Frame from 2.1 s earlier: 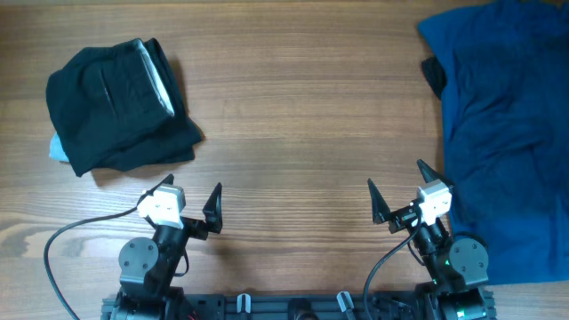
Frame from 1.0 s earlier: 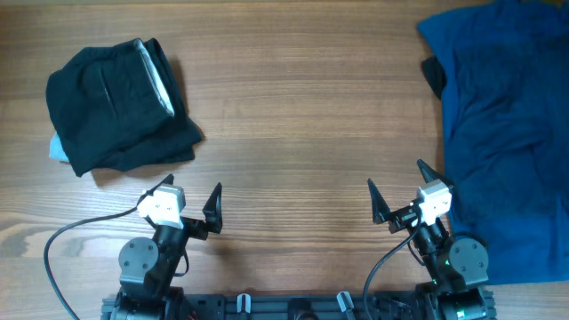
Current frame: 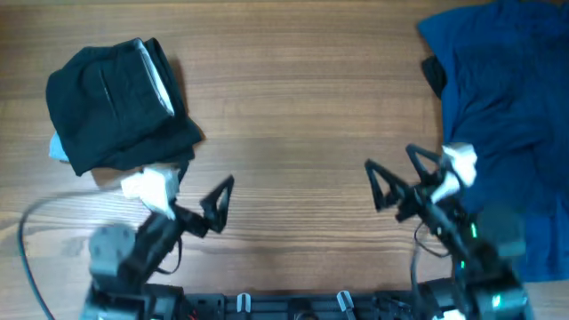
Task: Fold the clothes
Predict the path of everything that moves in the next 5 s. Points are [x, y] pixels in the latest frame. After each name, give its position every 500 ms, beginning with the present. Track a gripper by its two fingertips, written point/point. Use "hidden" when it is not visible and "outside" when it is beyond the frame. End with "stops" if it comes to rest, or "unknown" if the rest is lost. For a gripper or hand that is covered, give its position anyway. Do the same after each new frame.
robot's left gripper: [188, 162]/[230, 178] [178, 122]/[223, 114] [180, 126]/[225, 118] [182, 126]/[227, 118] [185, 127]/[229, 119] [185, 130]/[229, 121] stops
robot's right gripper: [369, 160]/[406, 146] [376, 86]/[418, 93] [473, 51]/[498, 69] [458, 57]/[477, 70] [467, 75]/[468, 76] [504, 42]/[504, 42] [480, 39]/[507, 56] [465, 62]/[470, 66] [474, 62]/[484, 70] [475, 63]/[480, 67] [475, 63]/[492, 76]

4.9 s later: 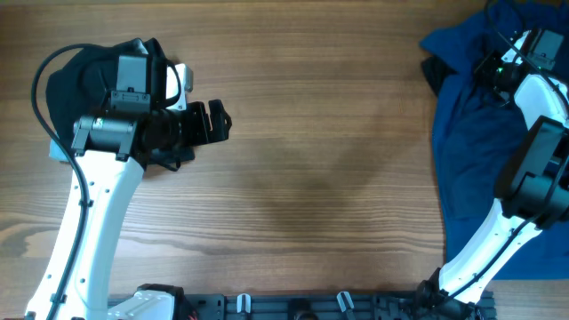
navy blue shorts: [505, 130] [505, 130] [505, 130] [487, 130] [443, 129] [398, 129] [342, 157] [331, 164] [331, 164] [314, 160] [293, 153]
robot's left gripper: [185, 132]/[229, 123] [185, 131]/[229, 123] [185, 131]/[229, 123] [185, 133]/[229, 124] [185, 133]/[228, 124] [153, 113]/[202, 102] [124, 123]/[177, 111] [196, 104]/[223, 104] [258, 90]/[291, 101] [274, 102]/[274, 102] [207, 84]/[207, 84]
robot's right gripper: [476, 64]/[488, 74] [491, 65]/[506, 78] [472, 59]/[489, 72] [478, 67]/[478, 67] [482, 41]/[482, 41] [304, 67]/[305, 67] [234, 152]/[259, 134] [354, 82]/[374, 87] [362, 99]/[384, 105] [364, 97]/[388, 102] [371, 92]/[399, 99]

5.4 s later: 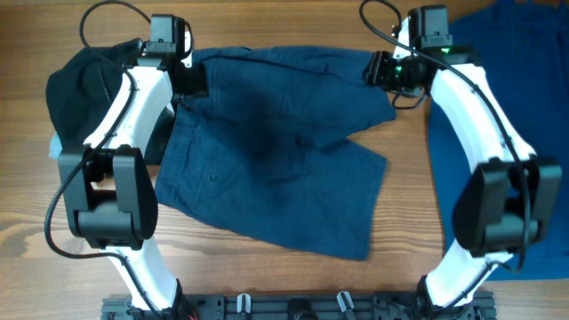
navy blue shorts: [276, 148] [276, 148] [277, 147] [279, 144] [279, 144] [279, 144] [279, 144] [280, 144] [281, 142] [281, 140] [308, 153]
robot's left gripper: [182, 87]/[204, 86] [178, 103]/[209, 101] [165, 86]/[201, 84] [162, 100]/[203, 98] [139, 115]/[191, 108] [136, 190]/[174, 169] [152, 220]/[174, 200] [175, 197]/[175, 197] [177, 197]/[177, 197] [178, 202]/[178, 202] [194, 212]/[194, 212]
robot's right gripper: [363, 74]/[385, 80] [350, 71]/[364, 78] [364, 49]/[365, 49] [385, 23]/[411, 38] [408, 68]/[443, 85] [355, 176]/[390, 186] [350, 199]/[385, 211] [349, 207]/[380, 221] [346, 234]/[363, 245] [347, 228]/[347, 228] [422, 169]/[423, 170]

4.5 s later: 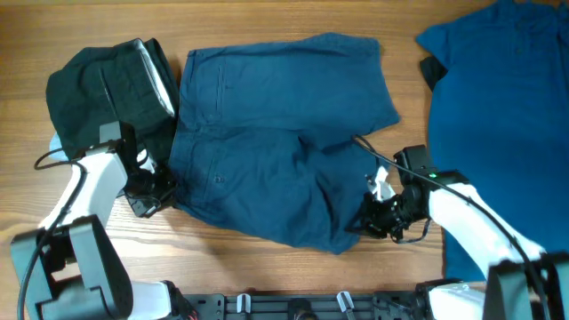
navy blue shorts: [281, 140] [308, 153] [325, 157] [313, 150] stops
robot's left gripper: [178, 202]/[178, 202] [194, 212]/[194, 212] [188, 187]/[188, 187] [189, 137]/[194, 134] [163, 153]/[198, 135] [199, 162]/[224, 155] [201, 163]/[228, 155] stops
robot's right gripper: [347, 228]/[347, 228] [422, 169]/[423, 170] [433, 138]/[434, 138] [395, 82]/[403, 86] [419, 123]/[440, 139] [353, 112]/[370, 121] [359, 106]/[361, 107] [376, 111]/[390, 121] [372, 120]/[373, 121] [390, 101]/[390, 101] [380, 65]/[399, 75]

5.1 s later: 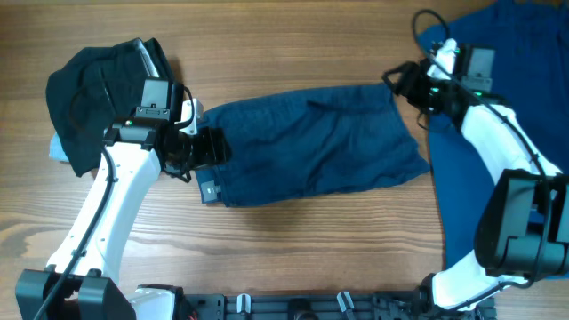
navy blue shorts: [310, 147] [311, 146] [311, 145] [312, 145] [313, 144] [314, 144] [314, 146] [314, 147] [321, 147] [308, 158] [271, 142]
robot's left gripper: [199, 163]/[230, 153] [198, 162]/[231, 152] [198, 161]/[231, 152] [198, 162]/[232, 152] [197, 162]/[232, 152] [197, 162]/[233, 151] [195, 166]/[234, 155] [183, 176]/[223, 166] [214, 165]/[245, 161] [233, 181]/[233, 181] [214, 123]/[215, 123]
robot's right gripper: [387, 78]/[403, 89] [381, 110]/[383, 112] [371, 61]/[371, 61] [399, 86]/[409, 94] [397, 151]/[413, 163] [411, 147]/[411, 148] [413, 171]/[420, 176] [374, 149]/[384, 152] [361, 151]/[374, 153] [365, 151]/[376, 153] [369, 150]/[379, 154]

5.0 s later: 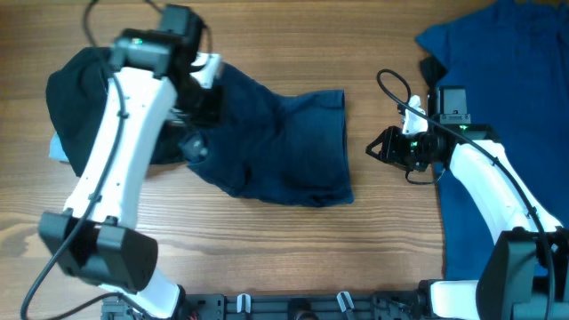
navy blue shorts: [271, 142] [284, 145] [291, 147] [290, 147] [290, 146] [290, 147] [293, 148] [300, 154] [271, 133] [135, 73] [108, 91]
robot's left gripper: [214, 123]/[215, 123] [304, 137]/[312, 138] [290, 152]/[326, 160] [212, 120]/[254, 114] [205, 121]/[246, 112] [209, 128]/[243, 121] [215, 155]/[253, 145] [246, 158]/[267, 156] [257, 135]/[257, 135] [91, 80]/[92, 80] [133, 8]/[133, 8]
robot's right gripper: [369, 150]/[379, 154] [369, 149]/[380, 154] [365, 147]/[379, 153] [313, 162]/[331, 156] [316, 173]/[316, 173] [317, 147]/[318, 146] [295, 162]/[296, 163] [300, 165]/[300, 165] [318, 132]/[318, 132] [335, 132]/[335, 132] [336, 129]/[336, 129]

